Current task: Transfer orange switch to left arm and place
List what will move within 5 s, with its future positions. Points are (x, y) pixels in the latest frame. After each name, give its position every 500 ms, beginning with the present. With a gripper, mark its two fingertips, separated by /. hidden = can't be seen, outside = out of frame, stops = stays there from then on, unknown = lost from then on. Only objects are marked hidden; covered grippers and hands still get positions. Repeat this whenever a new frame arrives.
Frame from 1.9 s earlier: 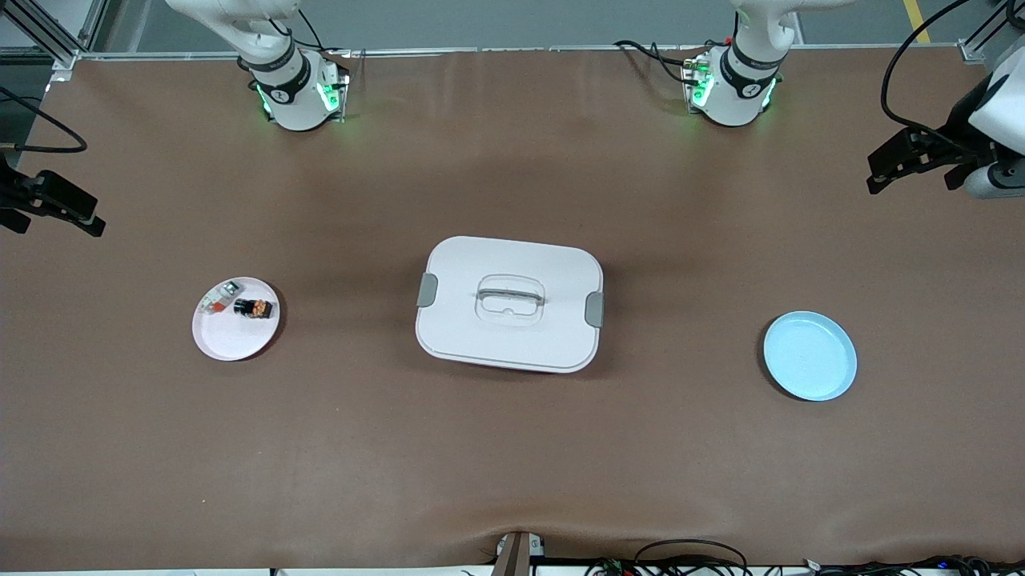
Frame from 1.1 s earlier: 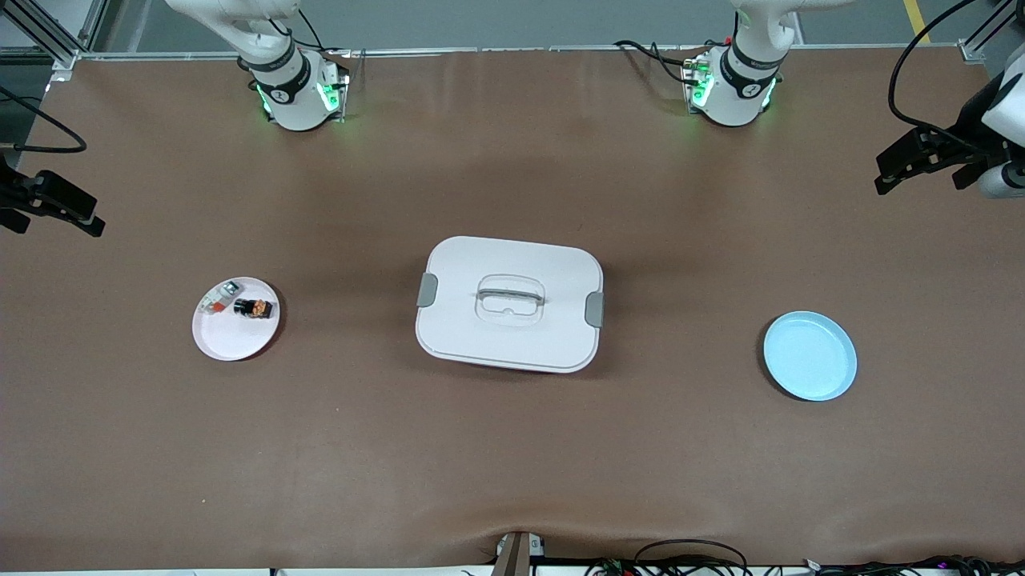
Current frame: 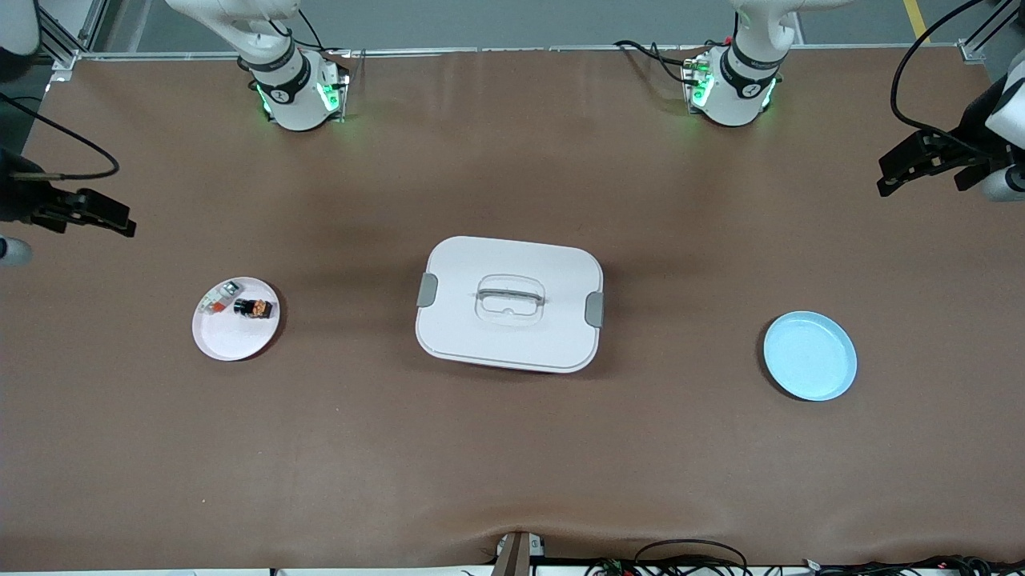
robot's left gripper: (884, 191)/(955, 185) (881, 191)/(952, 186) (877, 191)/(948, 186) (855, 217)/(922, 214) (855, 221)/(922, 219) (852, 221)/(920, 219) (844, 227)/(911, 226) stops
robot's right gripper: (67, 227)/(130, 230) (118, 254)/(172, 260) (161, 267)/(208, 276) (186, 273)/(230, 282) (207, 291)/(250, 298) (220, 297)/(261, 302) (225, 306)/(265, 311) (230, 305)/(269, 311) stops

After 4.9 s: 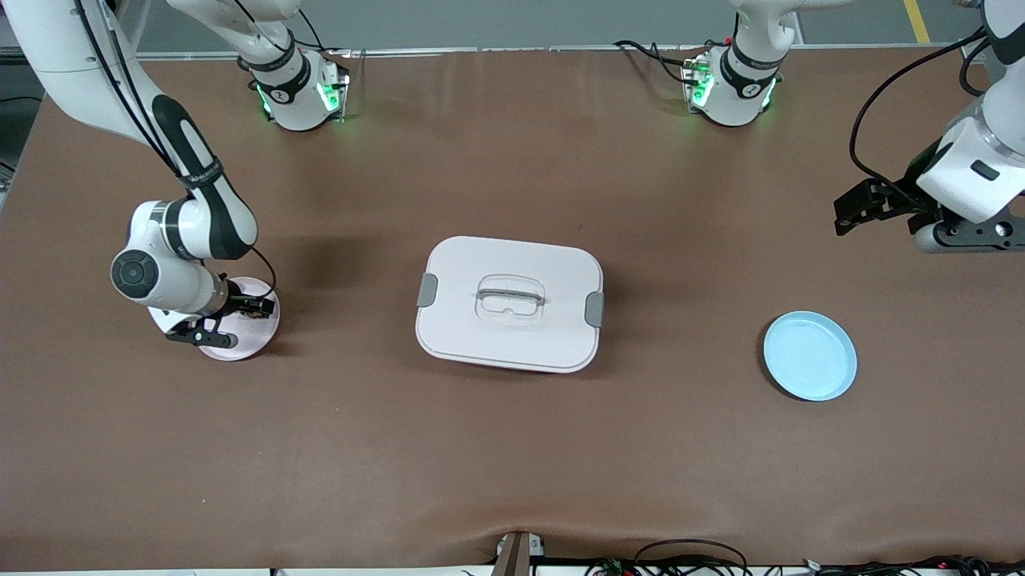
black and orange switch: (255, 307) (240, 295) (228, 279) (276, 248) (385, 210) (483, 193) (559, 187) (568, 185) (577, 182) stops
robot's left gripper: (840, 229)/(908, 228) (848, 228)/(916, 227) (848, 233)/(917, 232) (775, 211)/(837, 221) (706, 187)/(760, 208) (644, 155)/(693, 181) (610, 152)/(651, 176) (599, 163)/(635, 178) (592, 165)/(626, 178) (568, 166)/(599, 180) (567, 174)/(589, 184)
robot's right gripper: (236, 305)/(266, 309) (234, 303)/(264, 307) (200, 272)/(236, 278) (244, 233)/(279, 247) (369, 180)/(400, 204) (494, 161)/(518, 191) (556, 161)/(575, 194) (573, 156)/(591, 189) stops

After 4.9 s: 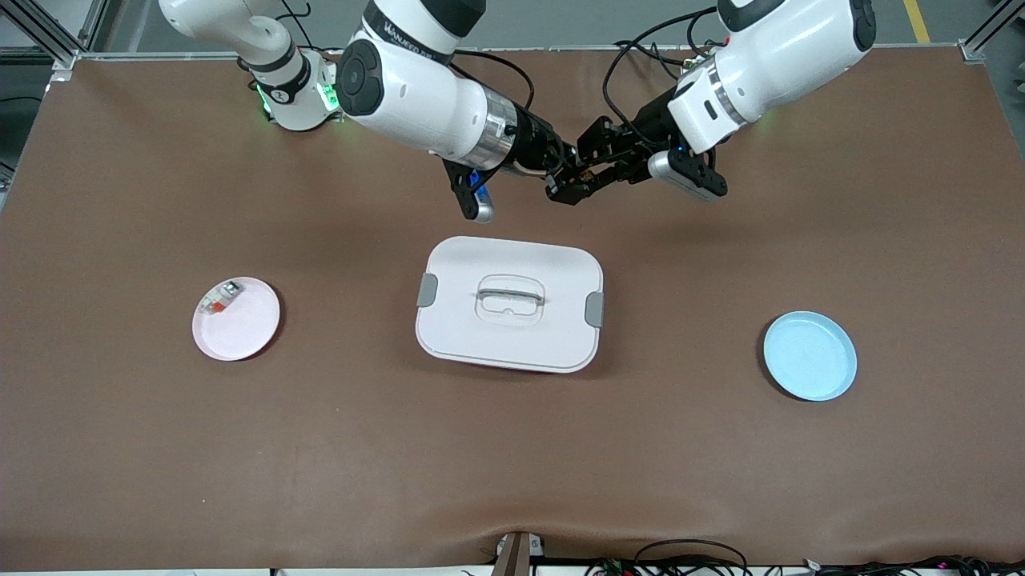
black and orange switch: (581, 181) (581, 182) (581, 182) (588, 187) (698, 246) (753, 267) (782, 281) (797, 293) (802, 298) hidden hidden
robot's left gripper: (567, 172)/(592, 183) (567, 178)/(582, 184) (567, 178)/(582, 185) (581, 185)/(598, 193) (688, 246)/(708, 250) (741, 266)/(762, 269) (772, 279)/(795, 283) (789, 287)/(810, 298) (798, 290)/(817, 302) (787, 295)/(803, 309) (782, 298)/(796, 312)
robot's right gripper: (575, 155)/(593, 189) (574, 158)/(592, 191) (574, 158)/(592, 192) (569, 153)/(593, 197) (527, 156)/(558, 197) (438, 160)/(479, 190) (345, 179)/(397, 193) (242, 215)/(298, 224) (183, 229)/(241, 232) (129, 226)/(191, 225) (91, 218)/(157, 217)

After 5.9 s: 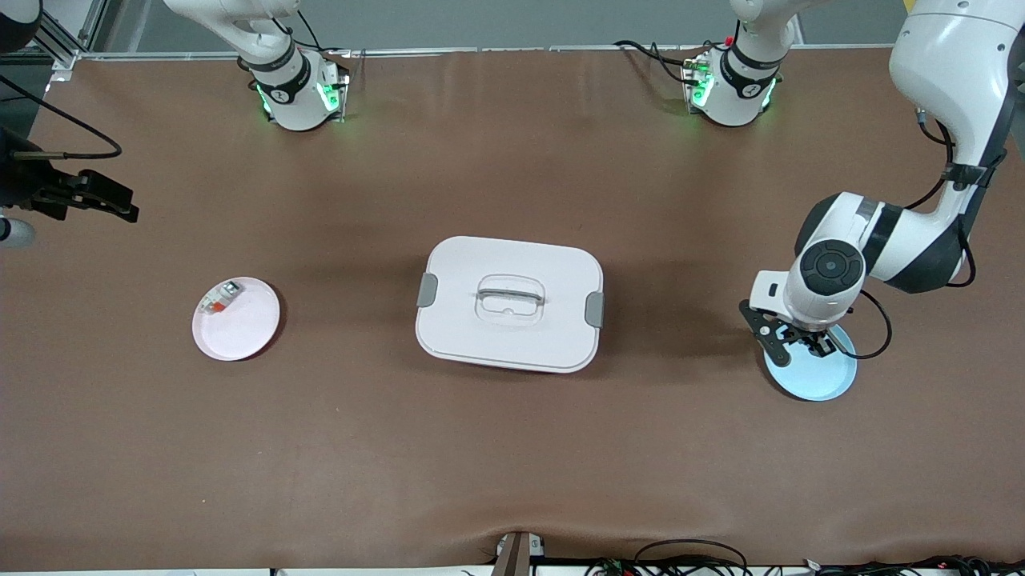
robot's left gripper: (794, 326)/(805, 341) (804, 336)/(812, 352) (804, 337)/(810, 353) (799, 334)/(808, 358) (816, 343)/(846, 384) (854, 346)/(906, 382) (847, 340)/(912, 355) (860, 322)/(929, 330) (867, 277)/(939, 279) (904, 220)/(978, 216) (899, 191)/(971, 188)
robot's right gripper: (67, 213)/(133, 216) (52, 211)/(117, 215) (45, 205)/(110, 207) (48, 205)/(113, 206) (46, 205)/(112, 206) (42, 204)/(108, 205) stops

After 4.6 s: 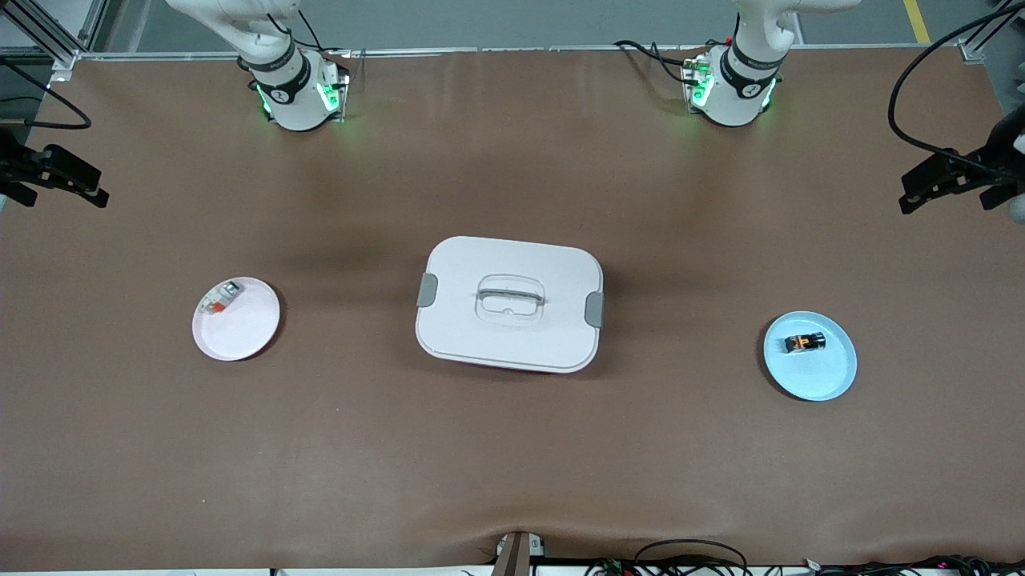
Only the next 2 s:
robot's left gripper: (905, 207)/(980, 204) (894, 191)/(966, 188) (885, 193)/(955, 191) (881, 197)/(951, 195) (873, 201)/(942, 200)

